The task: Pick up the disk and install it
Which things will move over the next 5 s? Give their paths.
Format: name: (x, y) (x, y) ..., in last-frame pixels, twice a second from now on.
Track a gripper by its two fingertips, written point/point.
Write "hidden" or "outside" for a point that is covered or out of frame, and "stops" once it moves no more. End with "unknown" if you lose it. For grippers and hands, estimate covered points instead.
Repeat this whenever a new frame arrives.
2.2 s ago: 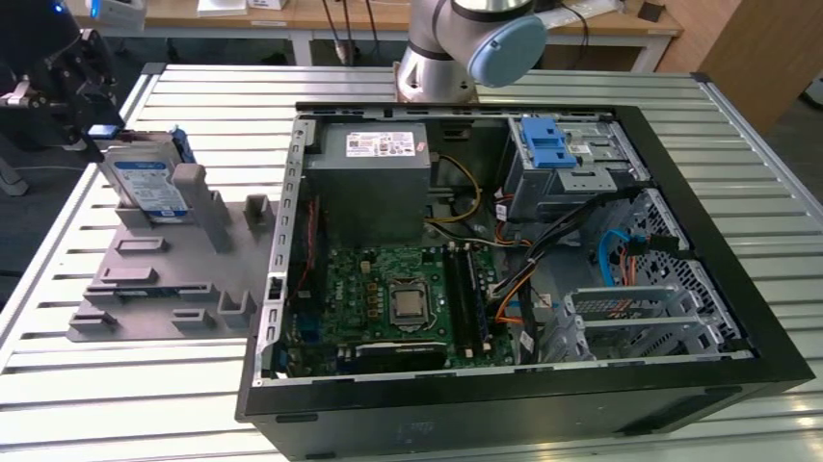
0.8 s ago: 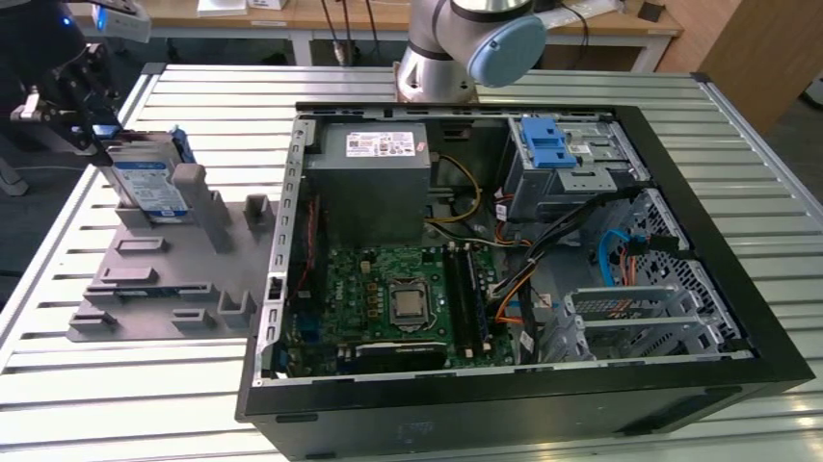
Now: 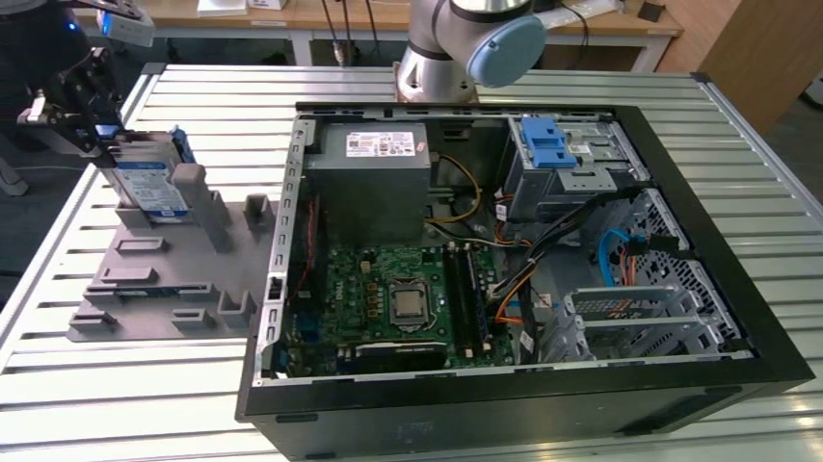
hard drive in blue caddy: (150, 177) (150, 177) (150, 177) (150, 176) (150, 175) (150, 173) (149, 169) (146, 165) (144, 161) (141, 156) (139, 151)
gripper: (126, 148)/(113, 171) (128, 150)/(115, 173) (128, 151)/(115, 174) (126, 155)/(117, 172) (126, 155)/(117, 170) (124, 153)/(116, 168) (122, 149)/(113, 164) (119, 144)/(110, 159) (116, 139)/(106, 155) (112, 134)/(103, 149) (108, 128)/(98, 143)

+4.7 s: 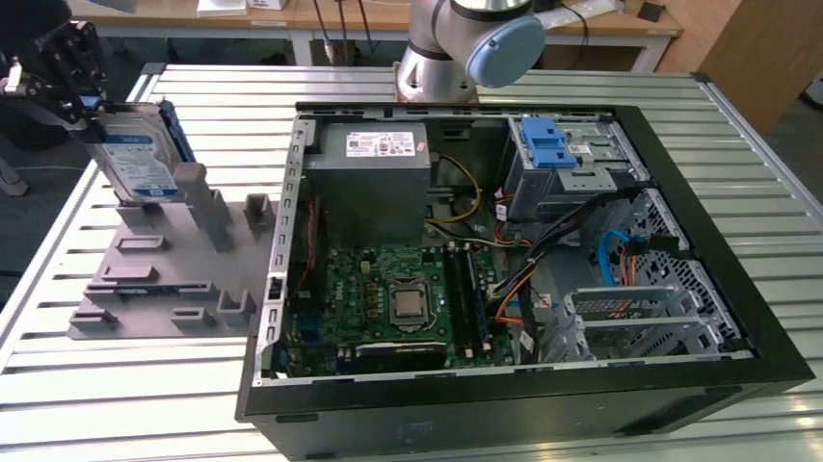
hard drive in blue caddy: (140, 154) (138, 150) (136, 145) (134, 141) (132, 137) (129, 133) (127, 128) (123, 120) (121, 116) (120, 111) (116, 103)
gripper: (110, 131)/(101, 147) (107, 126)/(97, 141) (103, 120)/(93, 135) (100, 116)/(90, 131) (98, 112)/(88, 128) (95, 108)/(84, 123) (91, 102)/(80, 117) (86, 94)/(74, 109) (83, 89)/(71, 104) (80, 84)/(69, 99) (75, 74)/(63, 89)

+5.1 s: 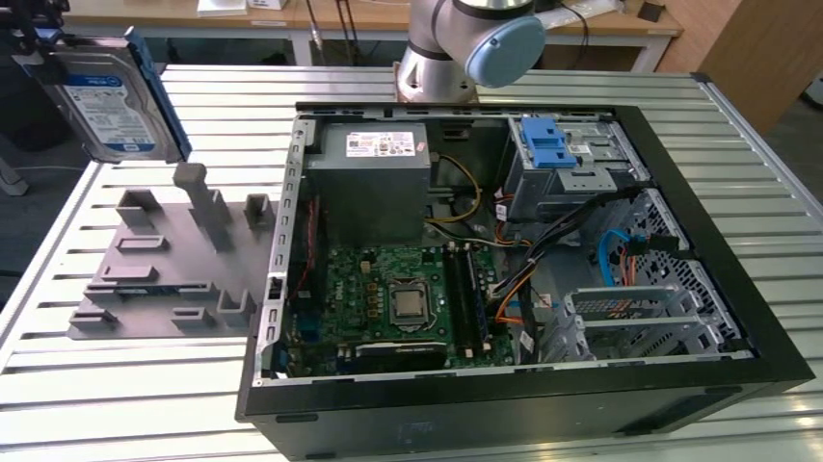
hard drive in blue caddy: (116, 101) (111, 92) (106, 83) (102, 75) (99, 71) (95, 62) (91, 55) (87, 47) (84, 40) (80, 33) (74, 23)
gripper: (74, 72)/(61, 87) (67, 61)/(54, 76) (60, 50)/(47, 65) (56, 44)/(43, 59) (52, 37)/(38, 52) (48, 29)/(33, 44) (43, 21)/(28, 35) (38, 12)/(23, 27) (33, 4)/(17, 19) outside/(12, 10) outside

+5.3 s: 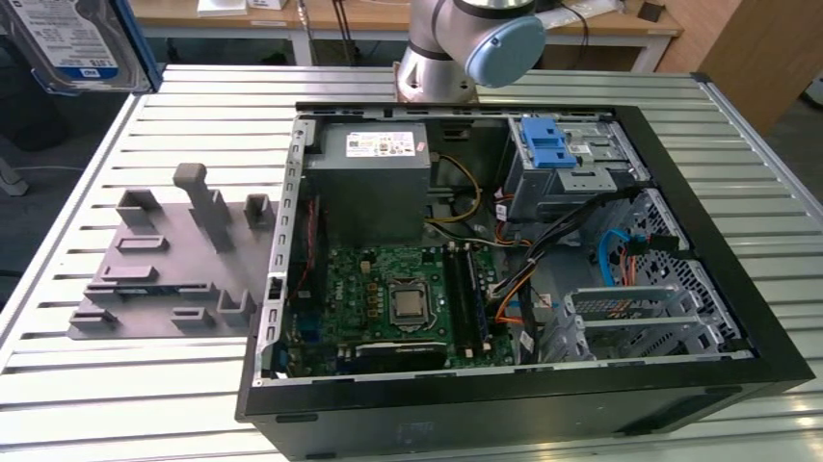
hard drive in blue caddy: (71, 17) (70, 16) (67, 18) (63, 25) (58, 32) (59, 36) (62, 38) (64, 41) (74, 43) (89, 45) (98, 47)
gripper: outside outside outside outside outside outside outside outside outside outside/(13, 14) outside/(23, 15)

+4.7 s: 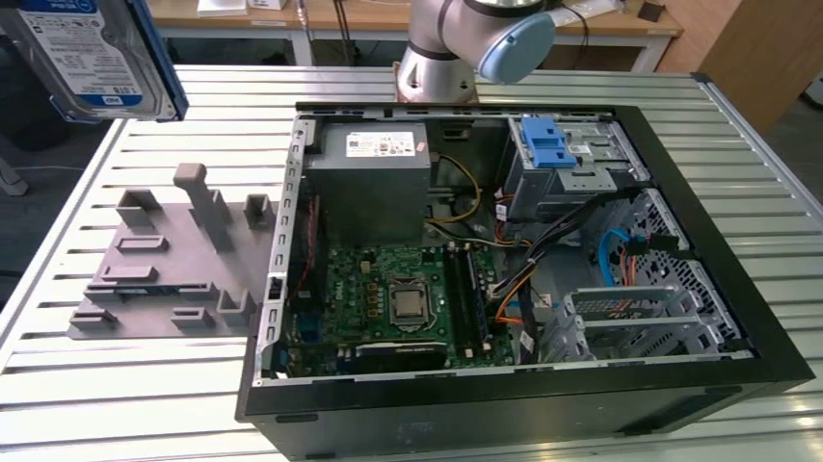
hard drive in blue caddy: (94, 46) (100, 48) (107, 50) (114, 53) (123, 55) (132, 57) (142, 58) (151, 59) (159, 60) (169, 62) (179, 64)
gripper: outside/(17, 14) outside/(26, 17) (47, 2)/(30, 19) (55, 5)/(39, 22) (64, 7)/(49, 25) (73, 9)/(58, 26) (84, 10)/(69, 27) (94, 11)/(80, 29) (105, 13)/(91, 31) (114, 14)/(100, 32) (125, 16)/(112, 33)

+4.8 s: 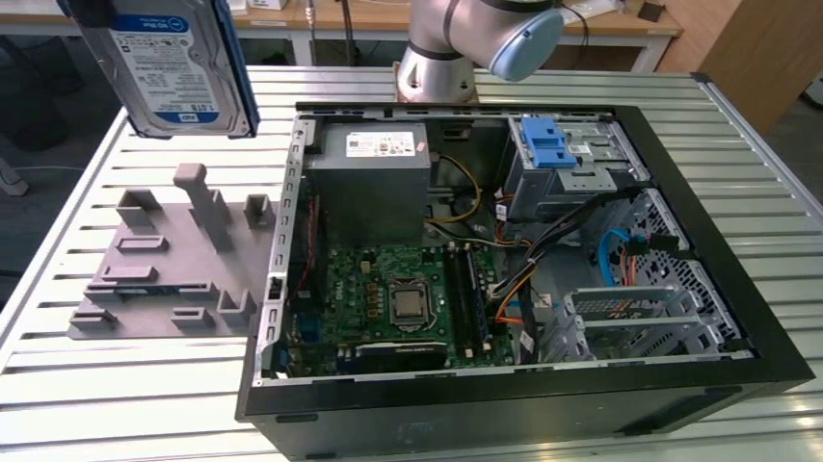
hard drive in blue caddy: (175, 63) (185, 65) (193, 72) (202, 78) (215, 82) (230, 86) (246, 89) (261, 91) (276, 94) (291, 96) (306, 99)
gripper: (120, 15)/(107, 32) (132, 18)/(119, 36) (138, 24)/(126, 43) (147, 31)/(135, 50) (161, 36)/(150, 55) (177, 40)/(167, 60) (194, 43)/(184, 63) (211, 45)/(202, 66) (228, 48)/(220, 68) (245, 50)/(238, 71) (262, 54)/(256, 75)

